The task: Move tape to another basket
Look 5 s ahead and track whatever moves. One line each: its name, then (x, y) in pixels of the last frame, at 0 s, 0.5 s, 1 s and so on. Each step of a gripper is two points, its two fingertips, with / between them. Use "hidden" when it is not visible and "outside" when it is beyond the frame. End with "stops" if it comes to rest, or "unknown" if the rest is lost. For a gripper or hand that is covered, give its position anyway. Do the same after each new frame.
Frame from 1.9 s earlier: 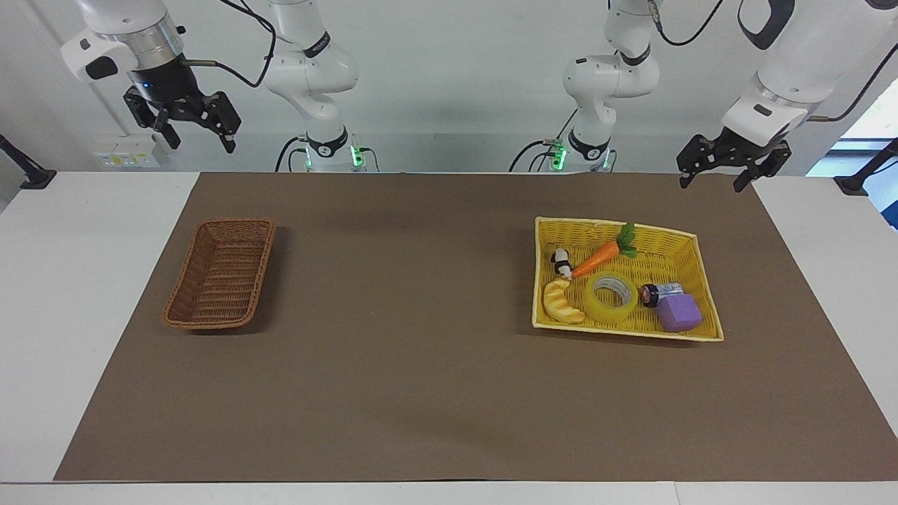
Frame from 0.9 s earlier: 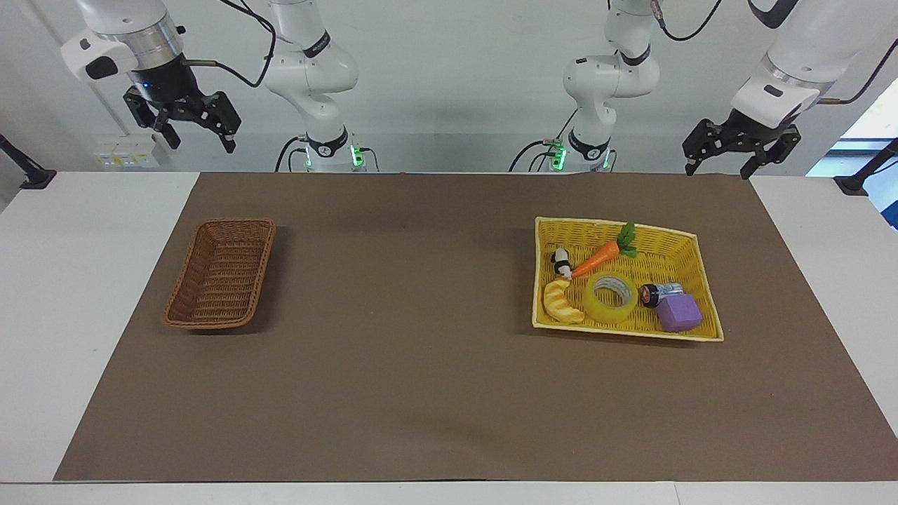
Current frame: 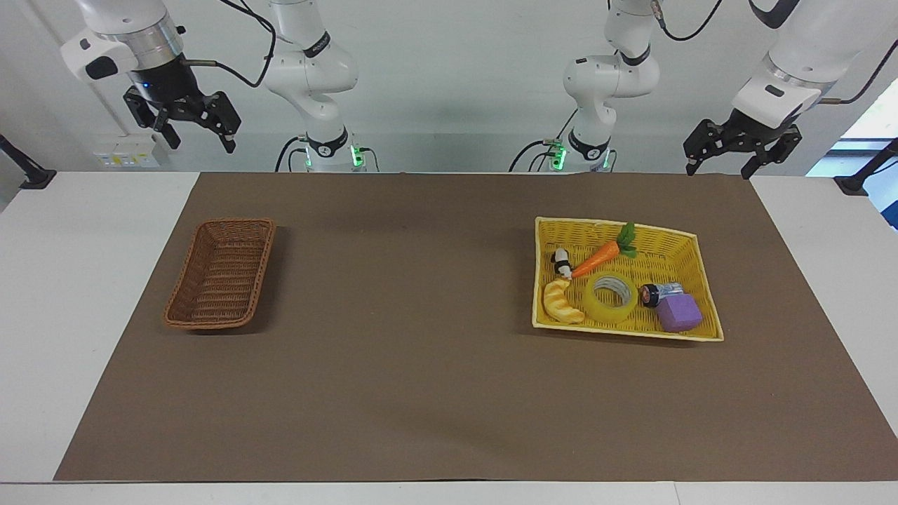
robot's left gripper: (693, 172)/(744, 175) (693, 172)/(744, 175) (693, 172)/(744, 175) (693, 172)/(744, 175) (691, 179)/(741, 181) (678, 215)/(725, 218) (657, 247)/(700, 251) (630, 282)/(668, 285) (615, 297)/(644, 299) (619, 302)/(627, 302) (623, 295)/(628, 295)
robot's right gripper: (179, 145)/(230, 148) (179, 145)/(230, 148) (179, 145)/(230, 148) (179, 145)/(230, 148) (179, 145)/(230, 148) (178, 144)/(230, 148) (188, 144)/(240, 146) (219, 157)/(268, 154) (267, 185)/(315, 181) (272, 191)/(319, 186) (273, 191)/(320, 186)

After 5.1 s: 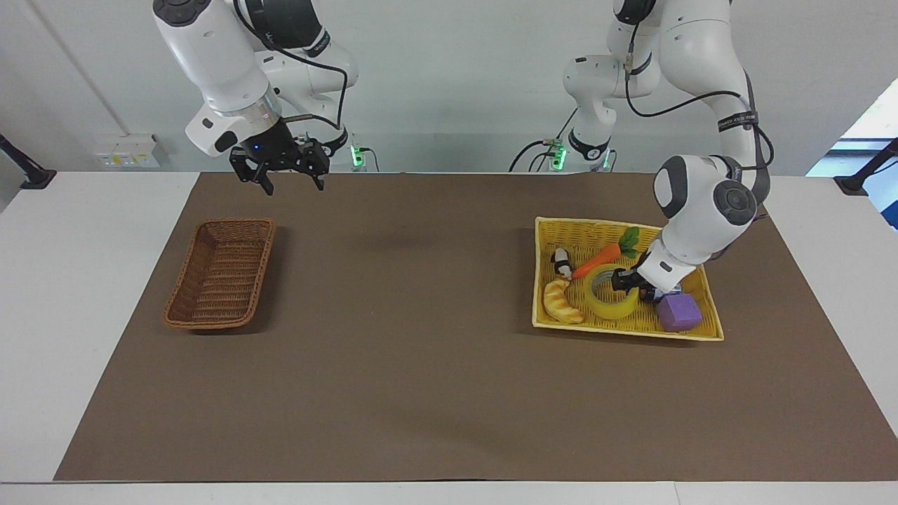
yellow tape roll: (610, 292) (616, 287) (620, 280) (551, 261) (523, 251) (498, 242) (486, 237) (484, 234) (484, 231) (442, 248) (342, 255)
robot's left gripper: (624, 294)/(629, 294) (632, 289)/(635, 289) (626, 281)/(629, 281) (563, 266)/(566, 267) (524, 253)/(527, 254) (501, 245)/(504, 246) (495, 243)/(498, 244) (494, 237)/(513, 245) (536, 231)/(562, 242) (596, 238)/(620, 243) (664, 242)/(700, 244)
robot's right gripper: (273, 191)/(320, 186) (312, 191)/(356, 187) (392, 210)/(432, 207) (453, 223)/(488, 224) (459, 224)/(493, 228) (458, 226)/(491, 230) (462, 224)/(482, 226) (464, 228)/(475, 229) (464, 227)/(475, 229) (419, 249)/(430, 250) (318, 260)/(328, 259)

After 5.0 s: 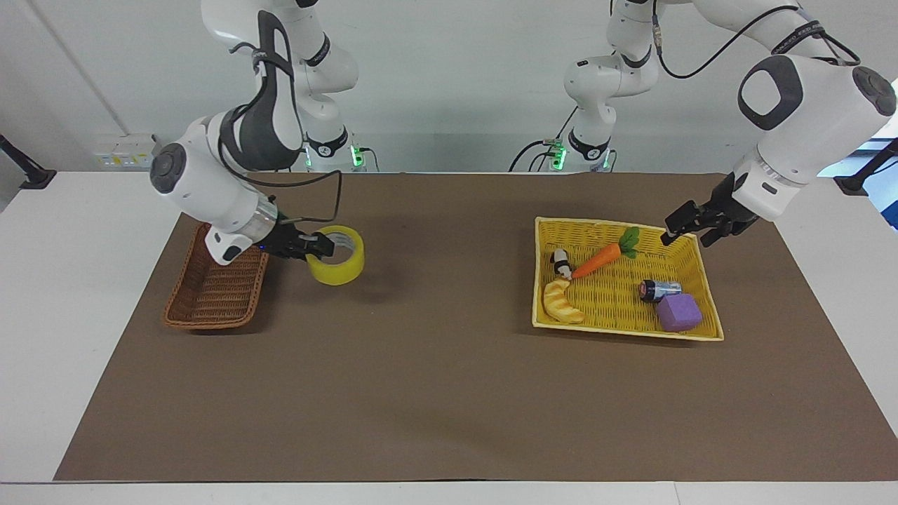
yellow tape roll: (335, 255) (247, 247) (226, 251) (228, 264) (225, 274) stops
robot's left gripper: (668, 242)/(705, 243) (698, 222)/(746, 223) (679, 215)/(728, 218) (686, 196)/(737, 200) (693, 189)/(744, 193) stops
robot's right gripper: (312, 259)/(322, 259) (221, 253)/(232, 251) (206, 259)/(216, 257) (210, 268)/(220, 267) (195, 269)/(228, 263) (186, 273)/(227, 266) (202, 243)/(245, 245) (178, 173)/(223, 179) (178, 138)/(223, 144) (166, 127)/(214, 134) (185, 127)/(236, 132)

